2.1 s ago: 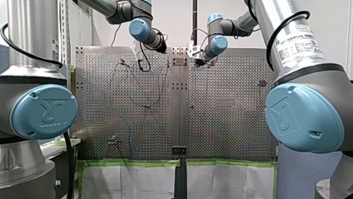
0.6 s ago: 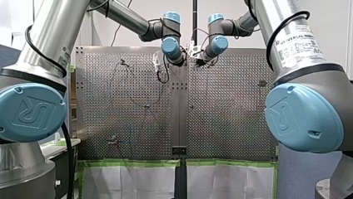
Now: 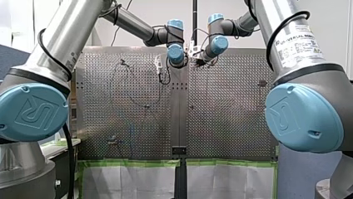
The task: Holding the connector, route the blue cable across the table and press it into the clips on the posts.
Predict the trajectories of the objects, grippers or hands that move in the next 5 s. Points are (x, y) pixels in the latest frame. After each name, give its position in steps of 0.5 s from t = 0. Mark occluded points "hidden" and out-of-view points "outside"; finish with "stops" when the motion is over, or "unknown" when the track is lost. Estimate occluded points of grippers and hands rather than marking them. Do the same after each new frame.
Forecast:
blue cable with connector: (142, 92) (142, 92) (142, 92) (142, 92) (143, 92) (143, 93) (144, 95) (146, 96) (147, 97) stops
robot's left gripper: (180, 62) (182, 70) (180, 73) (180, 74) (178, 71) (179, 75) (178, 83) (177, 100) (176, 112) (180, 111) (183, 111)
robot's right gripper: (197, 63) (197, 63) (197, 63) (197, 65) (198, 75) (199, 86) (203, 95) (207, 98) (210, 101) (211, 106) (213, 105)

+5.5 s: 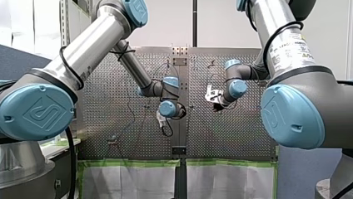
robot's left gripper: (184, 111) (182, 112) (180, 107) (181, 108) (185, 107) (188, 105) (201, 98) (207, 106) (209, 112) (211, 103) (209, 111)
robot's right gripper: (215, 108) (217, 107) (220, 104) (221, 103) (223, 104) (223, 104) (226, 106) stops

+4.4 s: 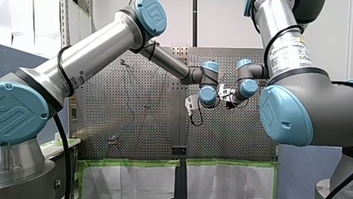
blue cable with connector: (154, 99) (154, 99) (154, 99) (154, 99) (154, 99) (154, 99) (154, 98) (154, 97) (154, 95) (155, 93) (156, 92)
robot's left gripper: (211, 102) (210, 112) (211, 108) (206, 108) (205, 107) (206, 112) (208, 110) (208, 98) (204, 88) (205, 76) (203, 53)
robot's right gripper: (228, 106) (228, 105) (228, 105) (228, 105) (228, 105) (228, 105) (228, 102) (227, 91) (228, 75) (227, 66) (226, 63)

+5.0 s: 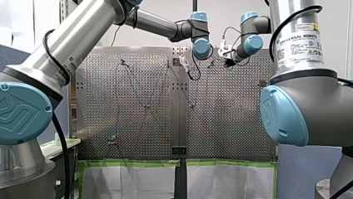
robot's left gripper: (203, 53) (204, 55) (200, 70) (204, 63) (201, 66) (202, 69) (199, 73) (199, 67) (199, 65) (191, 60) (183, 52)

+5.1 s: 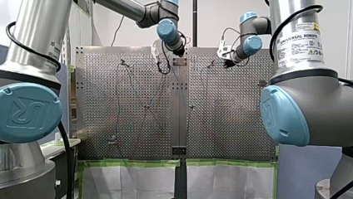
robot's left gripper: (182, 50) (177, 42) (175, 45) (170, 50) (167, 56) (162, 63) (152, 71) (144, 85) (149, 94) stops

